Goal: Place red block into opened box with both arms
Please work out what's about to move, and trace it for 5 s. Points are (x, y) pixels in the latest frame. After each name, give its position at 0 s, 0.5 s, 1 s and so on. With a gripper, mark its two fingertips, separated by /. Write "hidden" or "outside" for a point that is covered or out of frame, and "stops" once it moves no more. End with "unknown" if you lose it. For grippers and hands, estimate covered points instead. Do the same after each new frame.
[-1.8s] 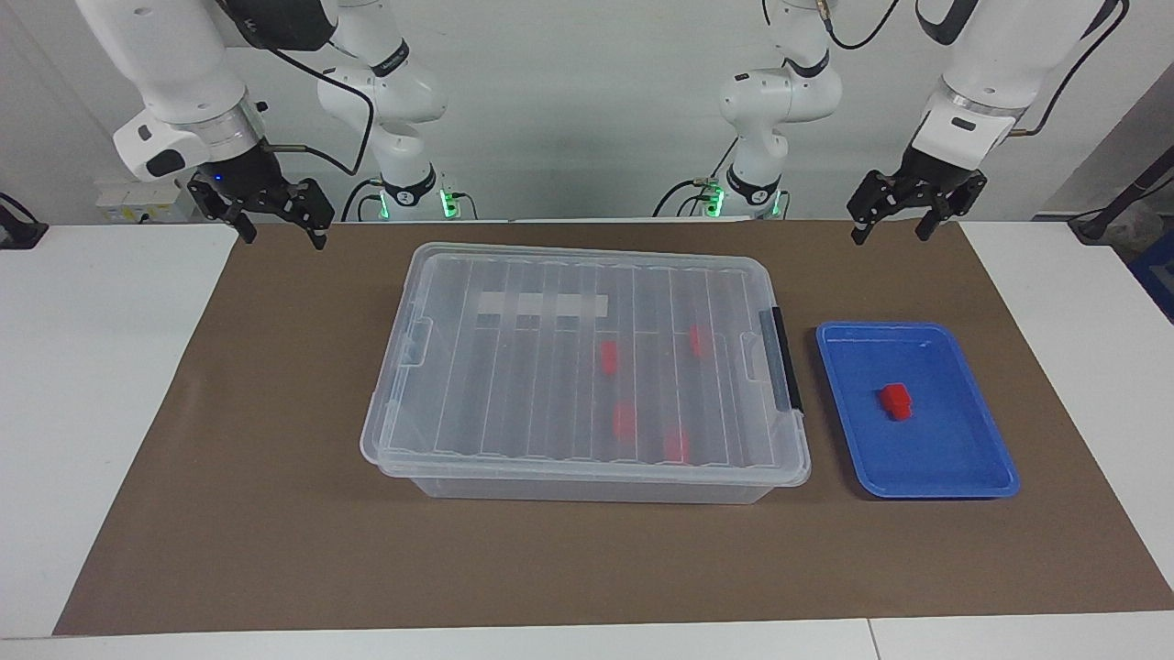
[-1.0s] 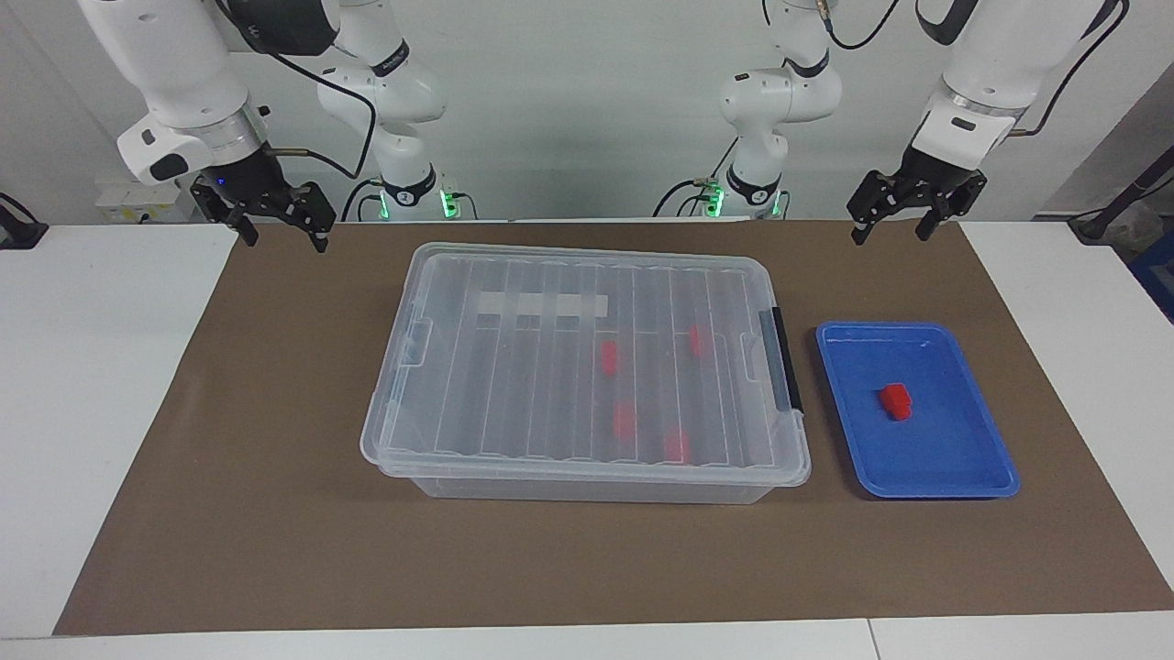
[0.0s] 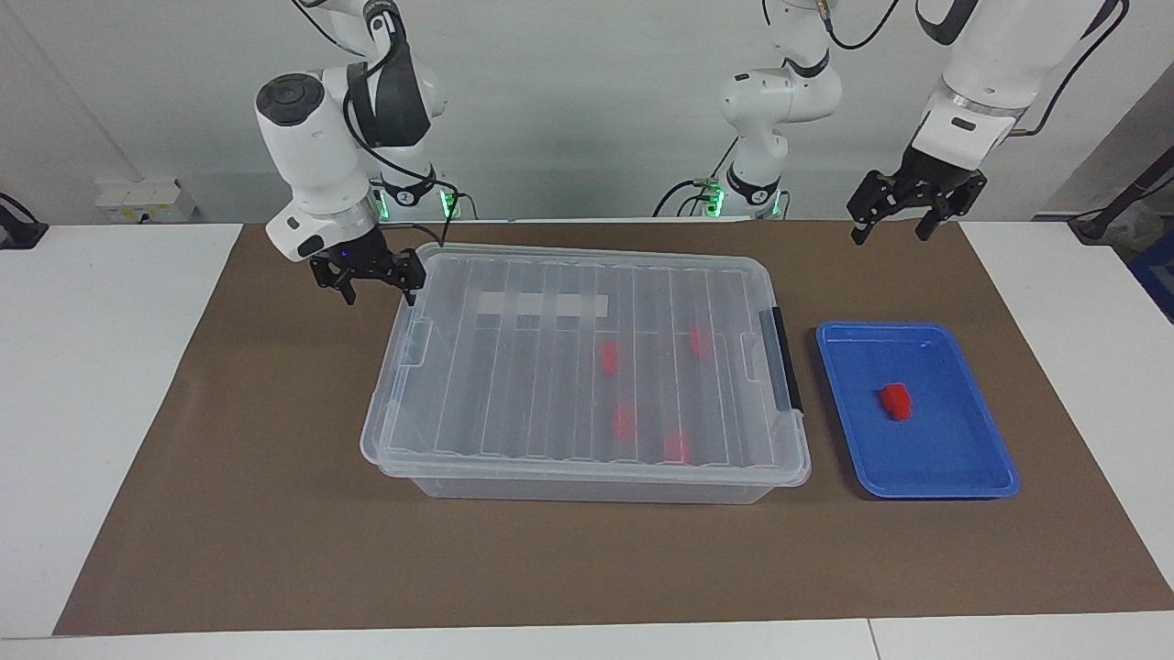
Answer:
clear plastic lid: (589, 356) (582, 355) (548, 353) (486, 351) (451, 350) (435, 349) stops
red block: (895, 400) (895, 400) (895, 400) (895, 400) (895, 400) (895, 400) (895, 400) (895, 400) (909, 378) (884, 346) (765, 341)
robot's left gripper: (861, 239)/(922, 234) (861, 239)/(921, 234) (861, 239)/(921, 234) (862, 239)/(922, 234) (902, 309)/(957, 300) (916, 386)/(969, 382) (871, 393)/(920, 389) (872, 394)/(910, 391) (895, 365)/(911, 363) (857, 327)/(865, 318) (717, 327)/(728, 317)
robot's right gripper: (353, 301)/(409, 302) (357, 299)/(411, 300) (331, 297)/(384, 300) (264, 297)/(319, 298) (222, 295)/(277, 297) (208, 292)/(265, 295) (226, 278)/(288, 282) (245, 243)/(307, 252) (267, 232)/(330, 244) stops

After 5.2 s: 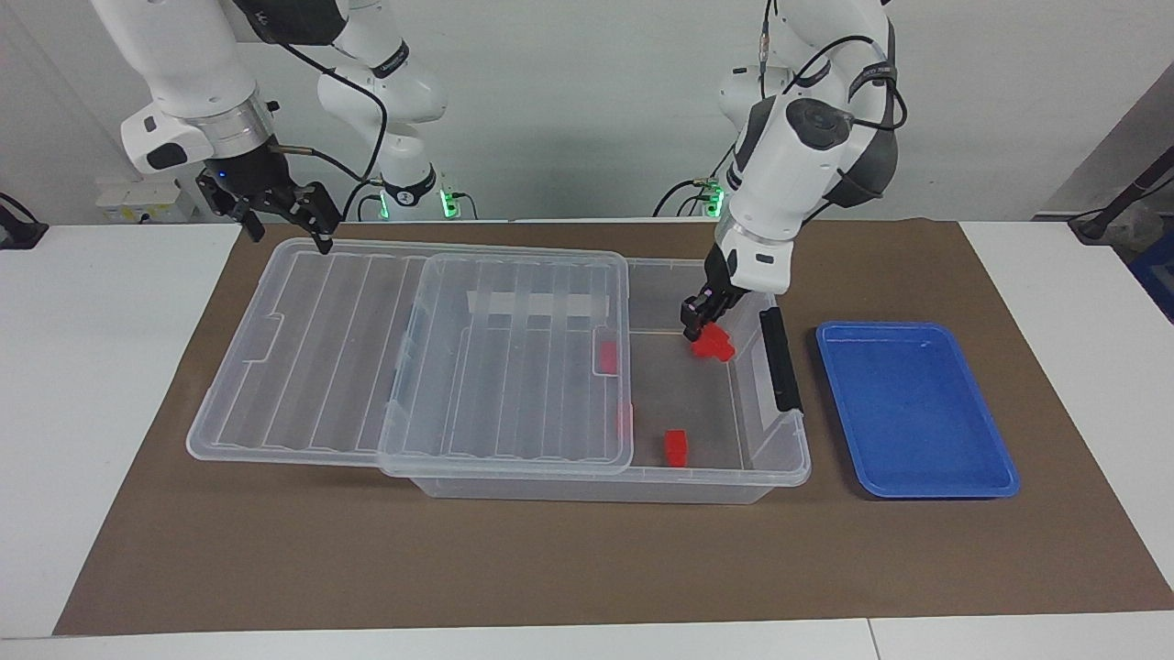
red block: (715, 343) (714, 360) (703, 374) (681, 388) stops
robot's left gripper: (694, 337)/(706, 328) (701, 355)/(715, 348) (677, 375)/(692, 369) (664, 382)/(680, 377) (663, 386)/(681, 380) (675, 374)/(718, 355) (770, 303)/(824, 285) (912, 249)/(973, 246) (906, 236)/(968, 233) (909, 230)/(973, 225) (877, 254)/(943, 256)
robot's right gripper: (261, 237)/(325, 249) (261, 238)/(325, 249) (256, 240)/(320, 251) (252, 268)/(280, 275) (209, 294)/(210, 294) (193, 306)/(194, 306) (195, 314)/(196, 314) (200, 315)/(200, 316) (215, 319)/(215, 319) (264, 327)/(264, 327) (252, 328)/(253, 328)

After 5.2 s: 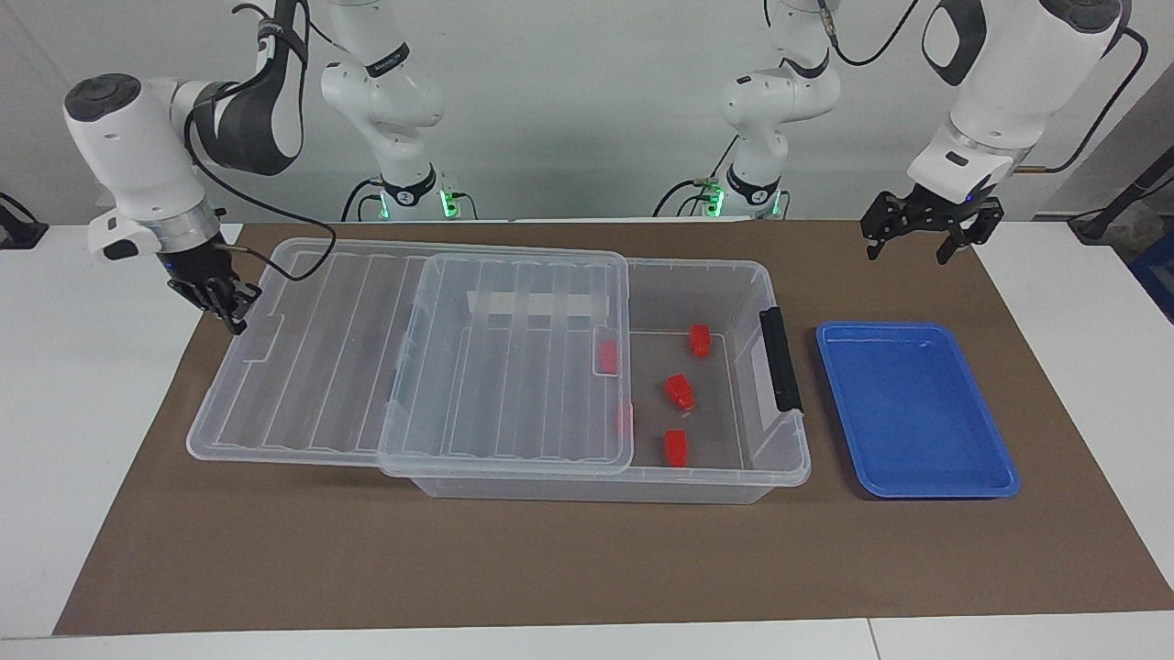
clear plastic lid: (431, 348) (433, 349) (456, 352) (517, 355) (597, 359) stops
robot's left gripper: (875, 254)/(941, 257) (828, 250)/(894, 260) (836, 251)/(902, 260) (837, 253)/(903, 262) (840, 256)/(906, 265) (880, 258)/(947, 263) (874, 260)/(941, 265) (875, 267)/(942, 272) (873, 271)/(940, 276) (879, 257)/(947, 261) (881, 250)/(947, 254)
robot's right gripper: (236, 331)/(236, 331) (236, 338)/(236, 338) (261, 342)/(262, 342) (322, 345)/(322, 345) (397, 338)/(397, 338) (399, 335)/(399, 335) (333, 309)/(372, 311) (261, 263)/(324, 273) (242, 252)/(305, 264) (244, 249)/(307, 261) (250, 244)/(313, 256)

